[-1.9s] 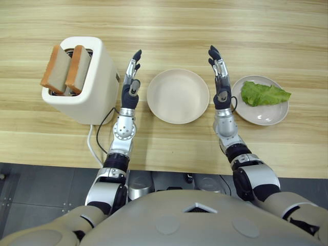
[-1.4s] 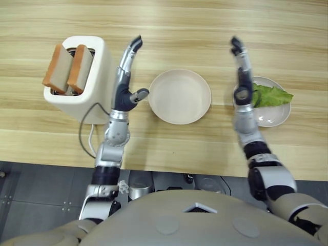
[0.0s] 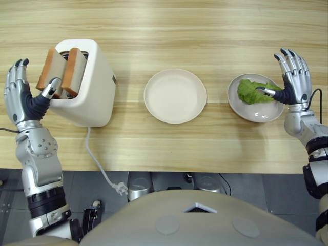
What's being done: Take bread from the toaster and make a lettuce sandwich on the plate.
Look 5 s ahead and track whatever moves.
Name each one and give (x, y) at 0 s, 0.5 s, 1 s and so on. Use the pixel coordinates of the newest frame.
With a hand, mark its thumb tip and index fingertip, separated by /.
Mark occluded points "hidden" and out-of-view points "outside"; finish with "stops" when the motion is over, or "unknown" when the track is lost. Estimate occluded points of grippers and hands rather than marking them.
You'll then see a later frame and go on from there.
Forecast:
slice of bread: (53, 75) (55, 74) (57, 74) (59, 73) (59, 73) (59, 73) (63, 75) (62, 72) (51, 59) (65, 32) (126, 28)
slice of bread: (75, 74) (75, 74) (76, 74) (76, 74) (77, 74) (77, 74) (79, 76) (82, 75) (80, 73) stops
green lettuce leaf: (259, 92) (260, 91) (260, 91) (259, 91) (258, 90) (256, 89) (254, 90) (253, 92) (251, 93) (251, 91) (253, 86)
left robot hand: (59, 79)/(27, 59) (64, 80)/(34, 62) (68, 81)/(40, 64) (71, 81)/(45, 67) (62, 79)/(46, 71) (54, 76)/(47, 75) (62, 81)/(53, 77) (59, 77)/(49, 75) (42, 53)/(30, 49) (52, 22)/(37, 13) (110, 14)/(97, 3)
right robot hand: (256, 89)/(275, 55) (251, 94)/(269, 66) (247, 100)/(263, 77) (243, 104)/(258, 86) (241, 104)/(256, 86) (239, 104)/(254, 86) (238, 104)/(252, 86) (243, 102)/(250, 89) (250, 102)/(250, 91) (249, 97)/(253, 89) (249, 89)/(253, 79)

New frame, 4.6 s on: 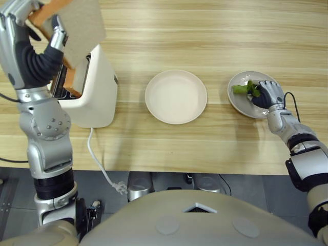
slice of bread: (69, 27) (140, 28) (172, 74) (183, 93) (182, 96) (181, 100) (182, 99) (182, 99) (182, 99) (181, 103) (181, 105)
green lettuce leaf: (251, 91) (254, 85) (252, 69) (251, 63) (250, 62) (240, 62) (216, 65) (190, 84) (181, 99) (183, 103) (186, 102)
left robot hand: (56, 16)/(40, 6) (123, 14)/(112, 3) (160, 60)/(155, 53) (175, 78)/(172, 73) (177, 80)/(174, 74) (182, 77)/(176, 58) (190, 68)/(180, 17) (173, 66)/(157, 2) (155, 65)/(133, 1) (134, 64)/(105, 5) (93, 61)/(49, 0)
right robot hand: (249, 96)/(254, 89) (250, 87)/(253, 76) (250, 73)/(254, 60) (249, 67)/(254, 52) (248, 66)/(253, 51) (239, 67)/(243, 52) (215, 71)/(217, 53) (192, 88)/(185, 76) (182, 103)/(172, 95) (182, 113)/(171, 90) (185, 111)/(180, 81)

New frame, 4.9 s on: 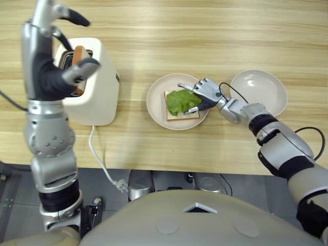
slice of bread: (80, 72) (79, 72) (81, 71) (80, 71) (75, 64) (61, 27) (111, 32) (185, 81) (190, 94) (187, 93) (187, 96)
left robot hand: (99, 63)/(54, 0) (67, 54)/(29, 0) (86, 84)/(56, 61) (83, 82)/(63, 67) (75, 71)/(62, 61) (53, 23)/(35, 15) (100, 24)/(87, 19) (176, 68)/(172, 59) (183, 81)/(179, 74) (181, 79)/(176, 73) (180, 75)/(174, 78)
right robot hand: (184, 113)/(178, 85) (190, 100)/(185, 67) (215, 70)/(219, 22) (213, 71)/(218, 23) (212, 72)/(216, 26) (209, 74)/(214, 30) (213, 80)/(216, 33) (215, 103)/(209, 55) (202, 127)/(186, 89) (193, 134)/(175, 104) (195, 129)/(176, 104)

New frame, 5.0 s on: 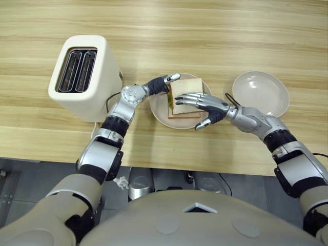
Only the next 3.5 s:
slice of bread: (184, 104) (185, 105) (185, 105) (185, 105) (182, 99) (179, 86) (182, 73) (183, 71)
slice of bread: (187, 96) (189, 100) (191, 100) (191, 99) (187, 93) (184, 78) (187, 66) (187, 64)
green lettuce leaf: (188, 101) (190, 102) (191, 103) (191, 102) (188, 95) (185, 82) (188, 70) (189, 68)
beige plate: (181, 101) (182, 102) (183, 103) (183, 103) (180, 96) (177, 82) (181, 69) (182, 67)
left robot hand: (180, 75)/(174, 78) (198, 45)/(183, 22) (194, 59)/(185, 30) (169, 112)/(169, 100) (160, 130)/(163, 127) (164, 116)/(167, 111) (160, 91)/(161, 82) (134, 74)/(140, 43)
right robot hand: (195, 129)/(176, 104) (199, 130)/(179, 106) (206, 109)/(194, 85) (203, 120)/(198, 109) (193, 133)/(190, 130) (187, 122)/(184, 118) (187, 107)/(185, 98) (212, 97)/(203, 59)

